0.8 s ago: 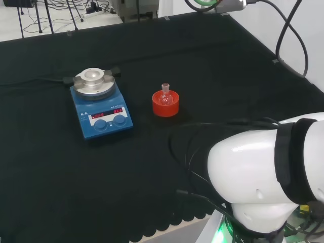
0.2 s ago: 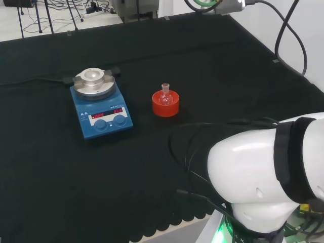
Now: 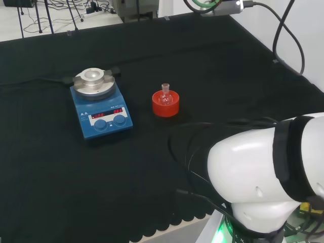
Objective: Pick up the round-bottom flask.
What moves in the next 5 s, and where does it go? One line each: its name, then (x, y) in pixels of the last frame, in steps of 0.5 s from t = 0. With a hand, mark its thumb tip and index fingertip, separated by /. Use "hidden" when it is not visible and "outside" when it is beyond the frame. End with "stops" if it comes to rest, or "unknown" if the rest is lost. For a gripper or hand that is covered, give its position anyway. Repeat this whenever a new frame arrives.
robot hand: outside (165, 1)/(173, 0) (167, 15)/(174, 12) (167, 39)/(173, 32) (167, 63)/(173, 52) (165, 76)/(172, 63) (165, 88)/(172, 76) (165, 95)/(171, 83) (160, 94)/(167, 84) stops

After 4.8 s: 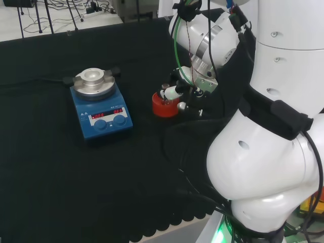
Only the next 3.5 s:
round-bottom glass flask: (166, 96) (166, 96) (166, 96) (166, 96) (166, 95) (166, 94) (164, 88) (161, 82)
robot hand: (159, 94)/(167, 85) (160, 93)/(167, 86) (161, 93)/(168, 87) (161, 92)/(167, 87) (161, 92)/(167, 86) (160, 90)/(167, 85) (158, 84)/(164, 79) (156, 78)/(162, 72)

